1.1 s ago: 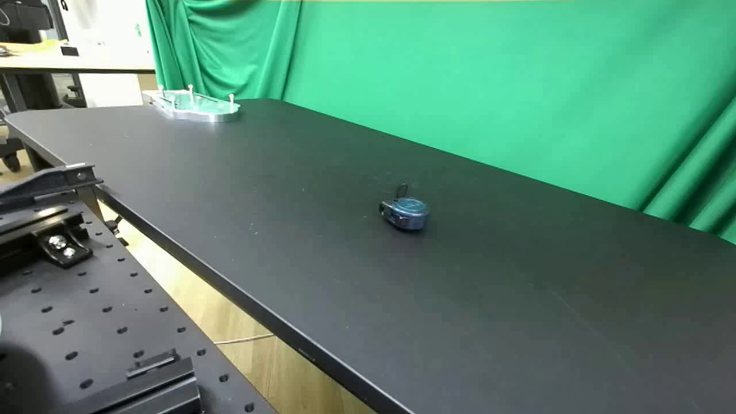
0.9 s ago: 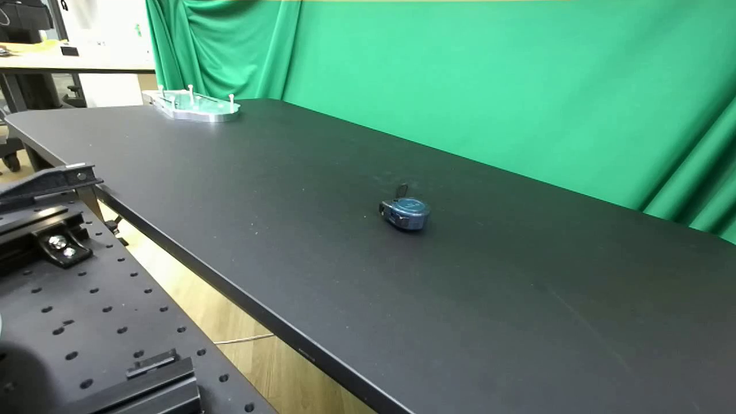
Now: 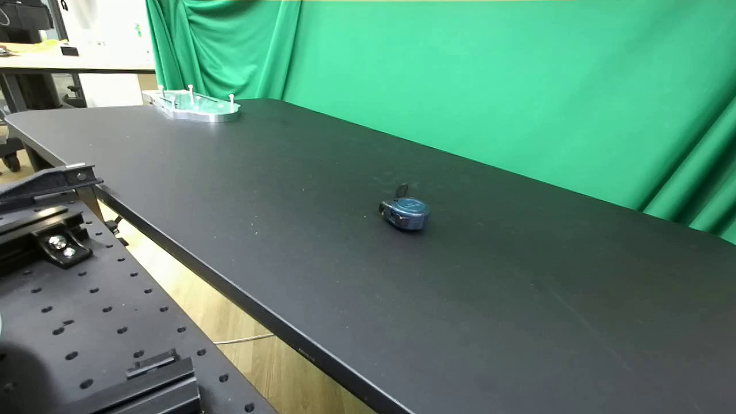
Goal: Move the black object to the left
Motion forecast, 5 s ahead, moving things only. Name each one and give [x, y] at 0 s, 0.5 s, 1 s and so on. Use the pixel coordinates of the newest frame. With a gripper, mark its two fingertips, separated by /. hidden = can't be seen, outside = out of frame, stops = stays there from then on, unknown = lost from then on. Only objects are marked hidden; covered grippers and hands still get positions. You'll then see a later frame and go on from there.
dark blue-black tape measure: [405, 214] [405, 214] [405, 214] [405, 214] [405, 214] [405, 214] [405, 214] [403, 210] [399, 200] [395, 189] [371, 178]
black two-finger robot gripper: outside outside outside [386, 65]/[463, 79] [398, 67]/[475, 79] [395, 112]/[458, 132] [392, 156]/[440, 184] [389, 186]/[427, 216] [385, 183]/[421, 209] [382, 181]/[415, 201] [357, 176]/[389, 190]

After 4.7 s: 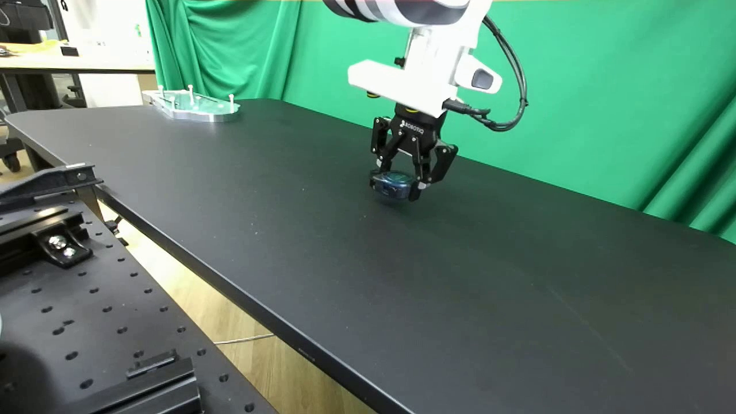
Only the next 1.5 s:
dark blue-black tape measure: [393, 185] [359, 174] [335, 167] [336, 170]
black two-finger robot gripper: [381, 181]/[413, 199] [345, 173]/[378, 186] [319, 168]/[355, 177] [319, 168]/[366, 179]

